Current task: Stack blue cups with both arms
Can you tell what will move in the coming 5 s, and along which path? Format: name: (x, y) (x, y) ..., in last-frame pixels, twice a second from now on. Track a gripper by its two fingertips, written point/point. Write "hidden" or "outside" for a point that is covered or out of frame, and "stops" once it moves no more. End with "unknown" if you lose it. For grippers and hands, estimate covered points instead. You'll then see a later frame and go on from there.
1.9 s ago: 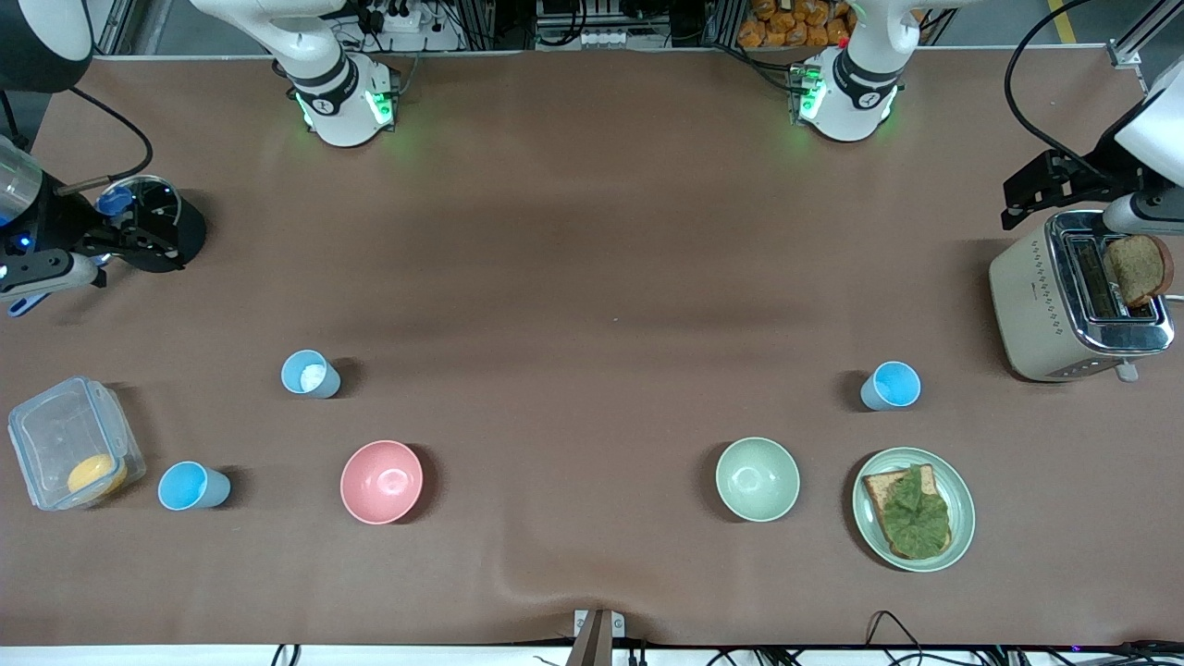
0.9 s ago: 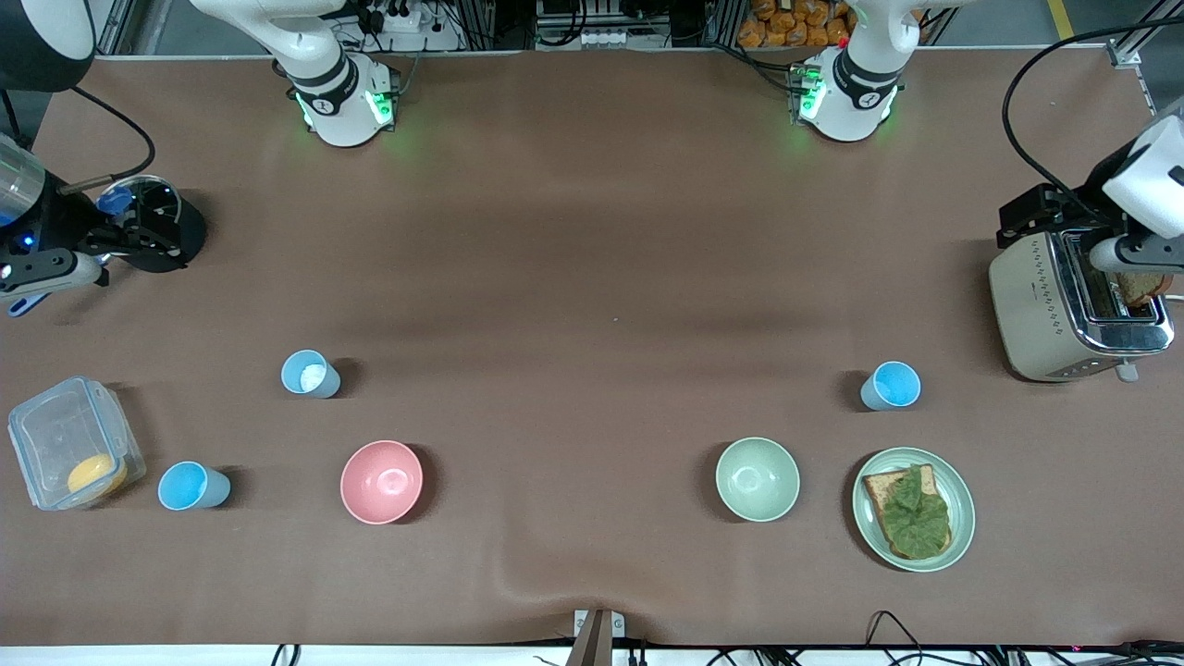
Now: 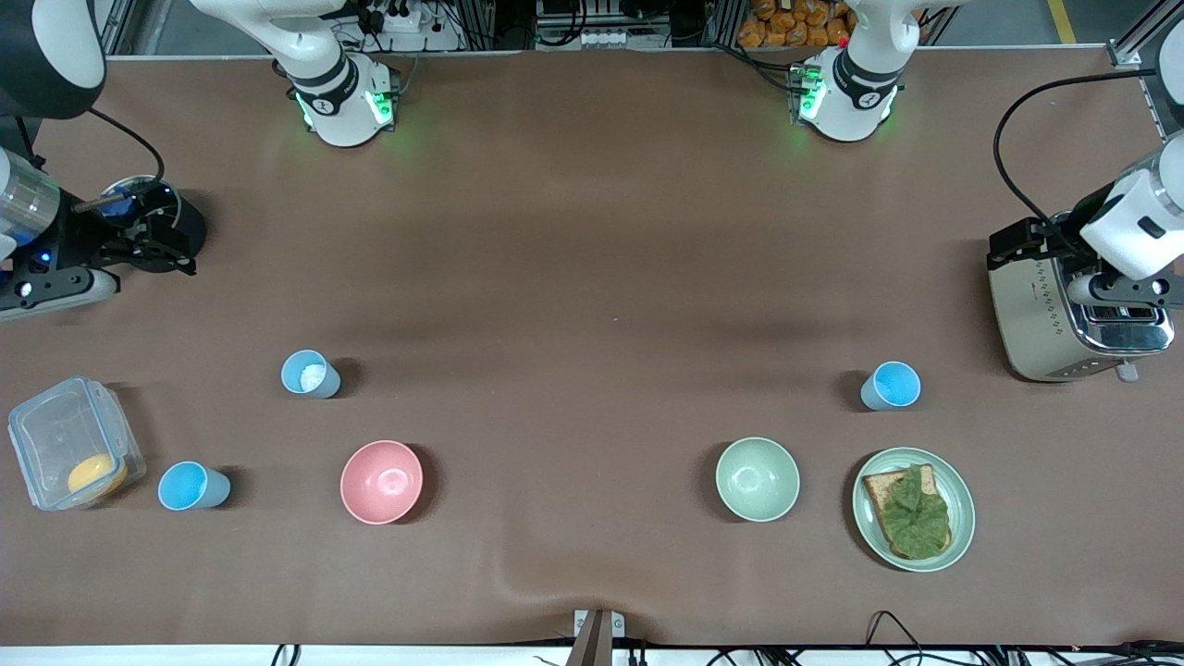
pale blue cup: (309, 374) (309, 374) (309, 374) (309, 374) (310, 372) (313, 372) (320, 367) (357, 349) hidden hidden hidden
robot's left gripper: (991, 265)/(1061, 269) (983, 260)/(1050, 265) (987, 279)/(1050, 284) (1023, 313)/(1081, 314) (962, 348)/(1015, 353) (894, 373)/(943, 379) (893, 376)/(942, 381) (895, 378)/(923, 381) (908, 381)/(910, 381) stops
robot's right gripper: (123, 285)/(192, 270) (179, 314)/(239, 298) (244, 367)/(297, 352) (291, 368)/(338, 357) (314, 364)/(341, 358) (330, 366)/(334, 365) (330, 367)/(334, 366) (363, 349)/(368, 349) (471, 322)/(476, 322) (576, 310)/(580, 310) (598, 312)/(602, 313)

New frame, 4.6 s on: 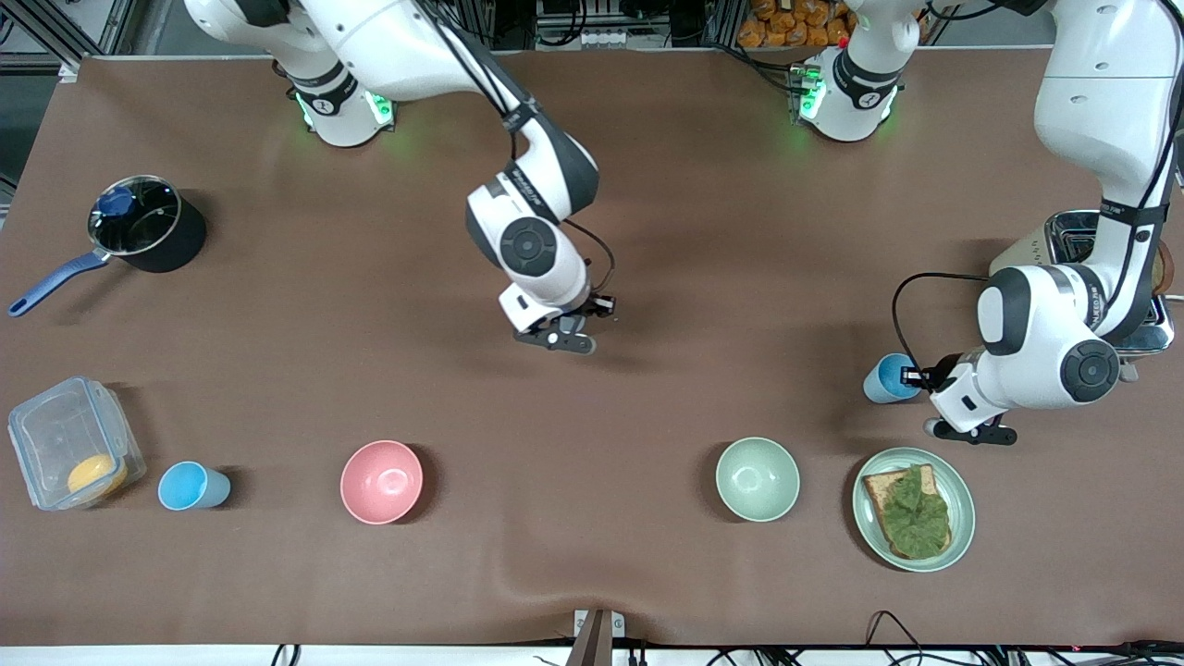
bright blue cup: (892, 379) (892, 379) (892, 379) (893, 379) (890, 371) (867, 363) (820, 357) (767, 348) (713, 339) (661, 321) (616, 304)
robot's left gripper: (908, 381)/(910, 381) (908, 381)/(910, 381) (908, 381)/(910, 381) (909, 381)/(911, 381) (913, 371)/(915, 371) (882, 364)/(885, 364) (836, 361)/(838, 361) (804, 356)/(806, 356) (735, 338)/(737, 337) (677, 315)/(679, 315) (635, 291)/(637, 291)
robot's right gripper: (583, 311)/(587, 311) (601, 311)/(604, 312) (599, 312)/(628, 316) (556, 333)/(608, 338) (397, 327)/(458, 327) (209, 290)/(279, 279) (112, 286)/(182, 274) (115, 276)/(190, 263) stops

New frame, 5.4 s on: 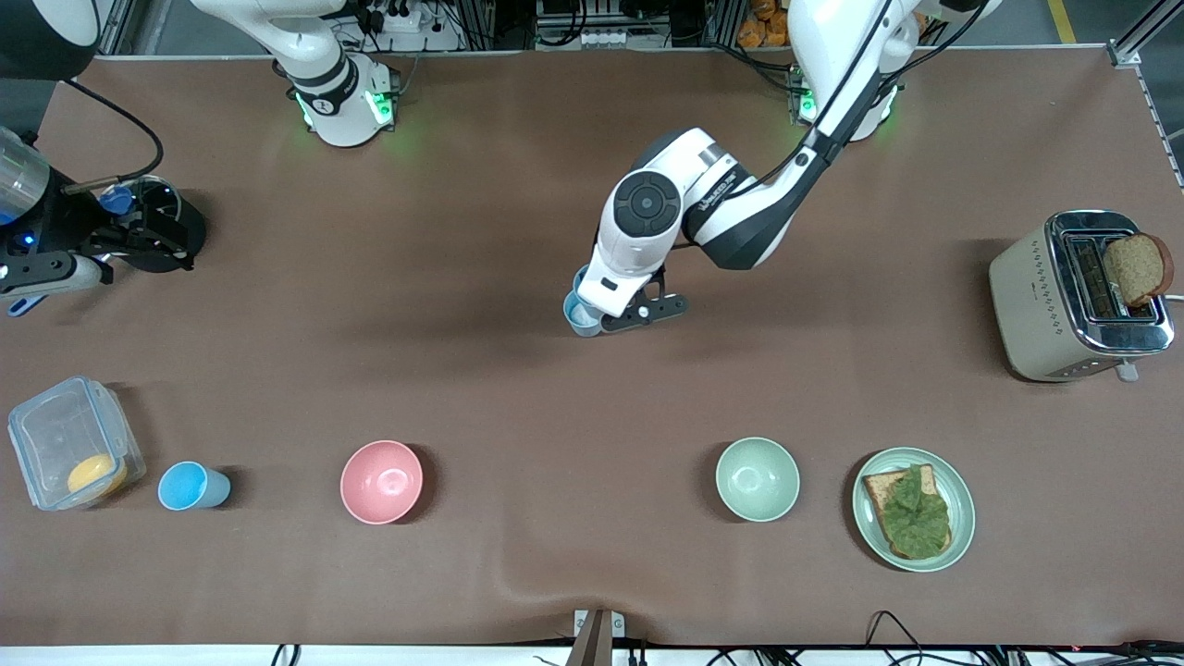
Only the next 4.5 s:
robot's left gripper: (616, 286)/(618, 285) (591, 289)/(609, 285) (600, 322)/(651, 308) (745, 365)/(802, 346) (866, 351)/(932, 337) (919, 297)/(993, 291) (999, 225)/(1080, 223) (975, 229)/(1054, 229) stops

